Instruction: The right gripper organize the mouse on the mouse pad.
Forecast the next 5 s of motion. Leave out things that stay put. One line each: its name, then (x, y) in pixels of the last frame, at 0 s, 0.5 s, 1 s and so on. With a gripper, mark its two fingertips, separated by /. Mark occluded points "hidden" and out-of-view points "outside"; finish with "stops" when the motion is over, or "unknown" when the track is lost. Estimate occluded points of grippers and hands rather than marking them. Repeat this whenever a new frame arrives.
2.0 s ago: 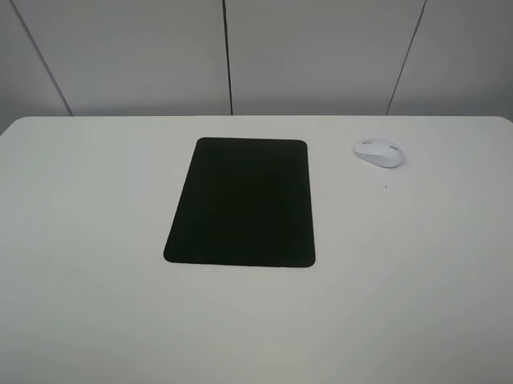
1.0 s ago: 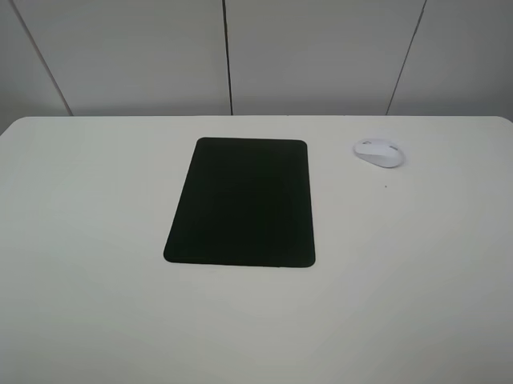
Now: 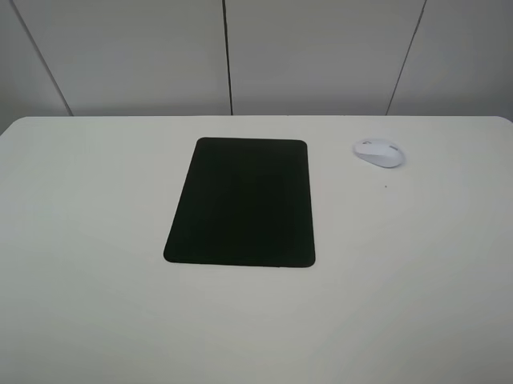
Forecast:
black robot gripper: outside outside (458, 149)/(494, 147) (405, 148)/(437, 141) (380, 159)/(404, 147) (377, 159)/(398, 147) (375, 161)/(395, 148) (374, 163)/(393, 151) (370, 168)/(389, 154) (369, 169)/(387, 155) (370, 167)/(386, 155)

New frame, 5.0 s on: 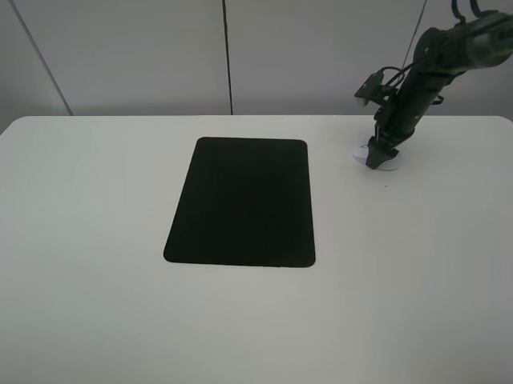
white computer mouse: (378, 157) (378, 157) (378, 157) (378, 157) (378, 157) (378, 157) (379, 156) (380, 148) (377, 141) (348, 136) (296, 152)
black robot gripper: (370, 167)/(386, 155) (370, 167)/(386, 155) (371, 167)/(387, 155) (371, 167)/(387, 155) (371, 167)/(387, 155) (371, 167)/(387, 155) (371, 166)/(387, 154) (372, 160)/(389, 148) (367, 153)/(386, 141) (332, 145)/(359, 134) (277, 160)/(310, 149)

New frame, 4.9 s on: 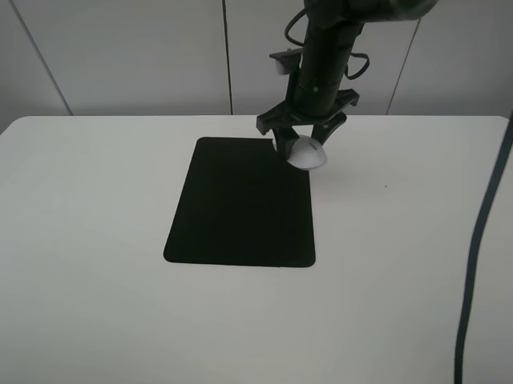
white computer mouse: (301, 151) (265, 158) (243, 169) (245, 184) (246, 192) (248, 192) stops
black robot gripper: (284, 159)/(315, 148) (245, 163)/(283, 157) (222, 172)/(265, 169) (225, 187)/(266, 183) (227, 194)/(266, 190) (229, 195)/(267, 191) (227, 183)/(270, 178) (225, 166)/(274, 161) (222, 149)/(278, 144) (237, 131)/(296, 120) (309, 145)/(370, 135)

